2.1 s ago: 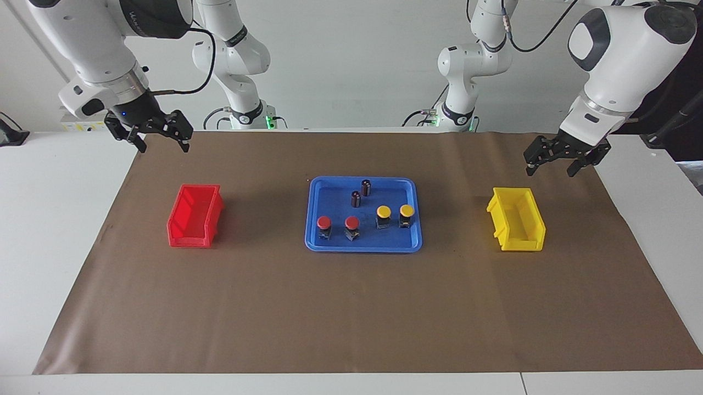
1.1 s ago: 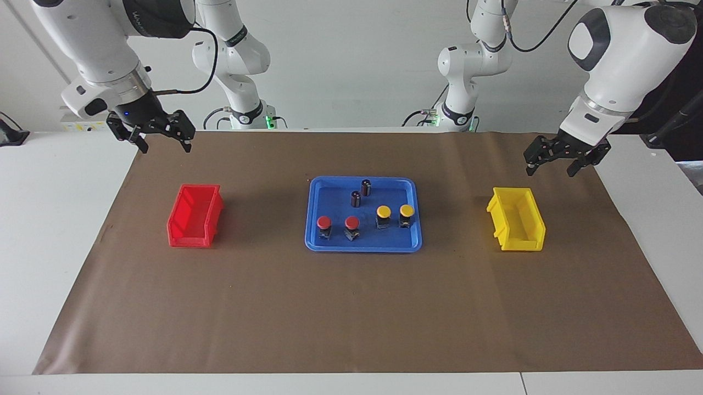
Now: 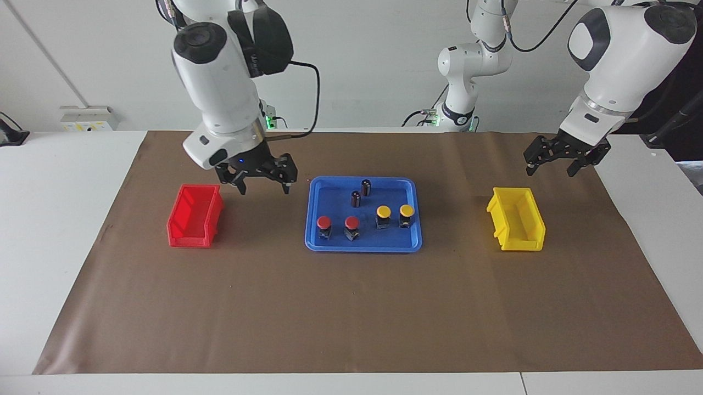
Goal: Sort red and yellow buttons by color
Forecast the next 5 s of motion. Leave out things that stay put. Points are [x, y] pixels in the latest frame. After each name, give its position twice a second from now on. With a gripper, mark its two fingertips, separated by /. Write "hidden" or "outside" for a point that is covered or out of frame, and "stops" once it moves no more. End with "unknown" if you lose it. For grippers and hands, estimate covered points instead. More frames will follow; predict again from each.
red push button: [324, 227] [324, 227] [324, 227] [324, 227] [312, 222] [267, 210] [203, 197] [194, 199] [197, 205] stops
yellow push button: [406, 216] [406, 216] [406, 216] [406, 216] [406, 216] [406, 216] [406, 216] [406, 216] [410, 211] [448, 199] [519, 195]
robot's left gripper: [532, 173]/[570, 173] [532, 173]/[570, 173] [532, 173]/[570, 173] [532, 173]/[569, 173] [532, 173]/[570, 173] [473, 189]/[506, 186] [409, 206]/[433, 202] [394, 214]/[416, 211] [401, 216]/[413, 214] [428, 189]/[442, 188] [528, 189]/[541, 187]
robot's right gripper: [246, 192]/[286, 192] [307, 227]/[340, 226] [306, 225]/[333, 225] [315, 225]/[336, 225] [316, 226]/[329, 226] [235, 198]/[250, 197] [179, 192]/[194, 189] [186, 198]/[200, 195] [189, 204]/[203, 201] [192, 205]/[206, 202] [178, 201]/[204, 195]

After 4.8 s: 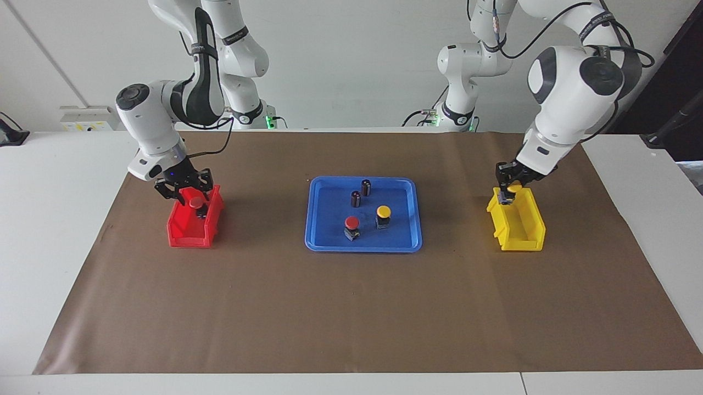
red push button: [351, 228] [351, 228] [351, 228] [351, 228] [351, 228] [351, 228] [317, 231] [183, 214] [182, 223] [188, 219] [190, 220]
yellow push button: [509, 194] [534, 197] [518, 206] stops
robot's left gripper: [502, 189]/[516, 187] [528, 193]/[541, 191] [512, 204]/[524, 202] [506, 205]/[518, 203] [509, 204]/[527, 201] [550, 151]/[585, 147] [546, 145]/[585, 145] [445, 186]/[479, 186] [383, 207]/[413, 206] [373, 215]/[401, 213] [377, 216]/[388, 215]
robot's right gripper: [185, 204]/[207, 200] [191, 198]/[224, 191] [314, 212]/[349, 211] [338, 233]/[369, 233] [337, 231]/[365, 231] [342, 230]/[360, 230] [315, 235]/[328, 235] [170, 215]/[185, 214] [174, 225]/[188, 223] [181, 220]/[195, 219] [180, 222]/[194, 220]

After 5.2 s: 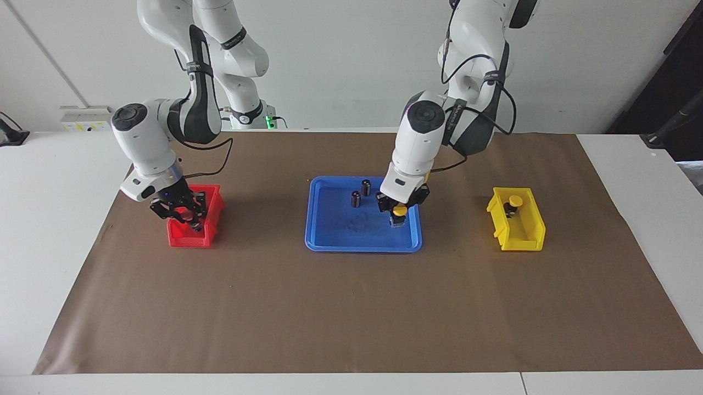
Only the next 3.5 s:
yellow push button: [399, 215] [493, 218] [527, 222] [524, 223] stops
robot's left gripper: [389, 215]/[401, 212] [491, 215]/[504, 214] [528, 219]/[541, 219] [517, 218]/[529, 219] [514, 224]/[525, 225] [514, 225]/[526, 225] [515, 225]/[533, 225] [533, 203]/[567, 205]
robot's right gripper: [183, 223]/[196, 221] [172, 222]/[202, 217] [144, 198]/[182, 191] [121, 148]/[163, 144] [118, 143]/[159, 142] [110, 143]/[151, 142] stops

